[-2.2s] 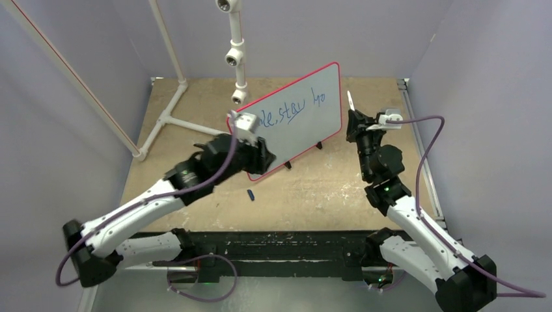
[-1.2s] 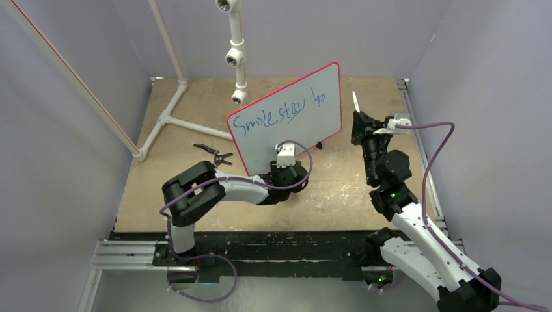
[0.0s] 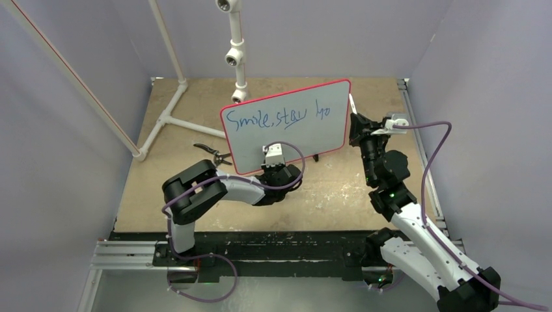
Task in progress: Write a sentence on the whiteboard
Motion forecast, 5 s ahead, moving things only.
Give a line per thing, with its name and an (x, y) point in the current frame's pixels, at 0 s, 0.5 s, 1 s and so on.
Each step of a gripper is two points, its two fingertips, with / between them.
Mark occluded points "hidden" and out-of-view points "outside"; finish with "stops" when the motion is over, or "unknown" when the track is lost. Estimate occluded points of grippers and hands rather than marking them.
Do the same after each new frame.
red-framed whiteboard: (287, 126) (285, 128) (274, 133) (266, 139) stops
white marker: (354, 109) (355, 110) (348, 116) (341, 128) (335, 137) (329, 139) (326, 143) stops
robot's left gripper: (276, 169)/(281, 168) (273, 169)/(276, 169) (259, 176)/(261, 175) (253, 183)/(256, 183) (250, 180)/(267, 180) (283, 128)/(302, 139) (296, 99)/(310, 115) (297, 97)/(308, 112) (297, 103)/(305, 112) stops
robot's right gripper: (355, 112)/(355, 112) (355, 113)/(356, 113) (350, 116)/(351, 116) (337, 133)/(337, 133) (341, 137)/(342, 136) (327, 142)/(328, 142) (327, 143)/(327, 143) (324, 145)/(325, 145) (322, 146)/(323, 146) stops

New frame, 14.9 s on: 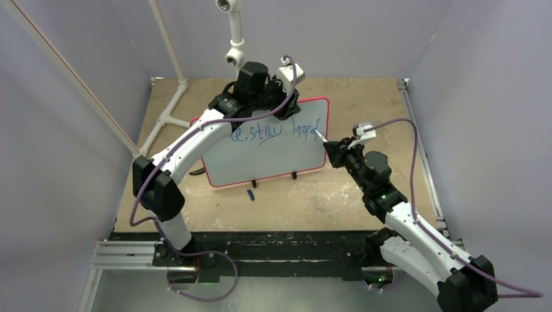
white marker: (325, 140) (327, 140) (330, 140) (329, 140) (328, 140) (328, 141) (329, 141) (331, 139) (332, 136) (331, 131) (331, 131)
robot's right gripper: (326, 141)/(327, 141) (327, 141)/(328, 140) (330, 140)/(331, 140) (329, 141)/(330, 141) (329, 141)/(330, 140) (329, 143)/(330, 143) (330, 142)/(331, 142) (331, 139)/(332, 139) (333, 135)/(334, 135) (332, 132)/(333, 132) (332, 130)/(333, 130)

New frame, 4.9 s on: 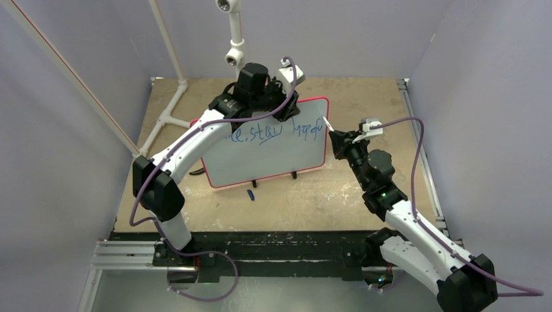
white marker: (331, 129) (330, 134) (330, 141) (334, 141) (335, 141) (333, 144) (332, 145) (332, 144) (332, 146) (327, 152) (320, 158)
robot's left gripper: (294, 103)/(300, 111) (294, 103)/(299, 111) (293, 103)/(299, 111) (293, 103)/(299, 111) (293, 103)/(299, 111) (293, 103)/(299, 111) (293, 103)/(299, 111) (292, 102)/(300, 112) (274, 84)/(291, 98) (242, 149)/(255, 154) (250, 190)/(260, 190)
robot's right gripper: (332, 130)/(333, 130) (331, 136)/(332, 135) (330, 141)/(331, 141) (333, 143)/(334, 143) (336, 143)/(336, 143) (333, 148)/(334, 148) (332, 146)/(333, 146) (332, 148)/(333, 148) (331, 147)/(332, 147) (328, 154)/(329, 154) (318, 164)/(319, 163)

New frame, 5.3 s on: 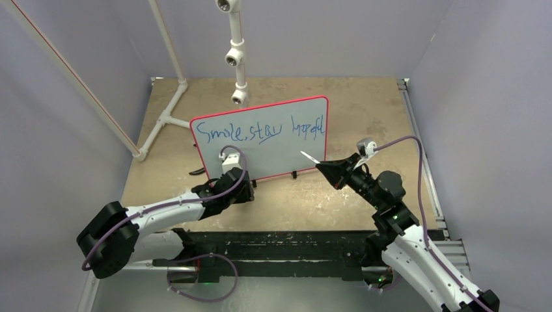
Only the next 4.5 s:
white marker: (316, 161) (315, 162) (314, 159) (303, 141) (298, 135) (292, 136) (284, 136) (280, 134) stops
blue marker cap: (251, 195) (251, 195) hidden (267, 140) (262, 127) (257, 113) stops
robot's left gripper: (244, 191)/(252, 190) (247, 192)/(253, 191) (250, 193)/(252, 192) (263, 163)/(264, 163) (259, 113)/(260, 113) (254, 109)/(255, 109) stops
robot's right gripper: (318, 163)/(318, 162) (317, 163)/(318, 163) (316, 160)/(317, 160) (301, 144)/(301, 143) (308, 137)/(308, 136) (292, 141)/(293, 141) (286, 138)/(286, 138) (282, 137)/(282, 137) stops

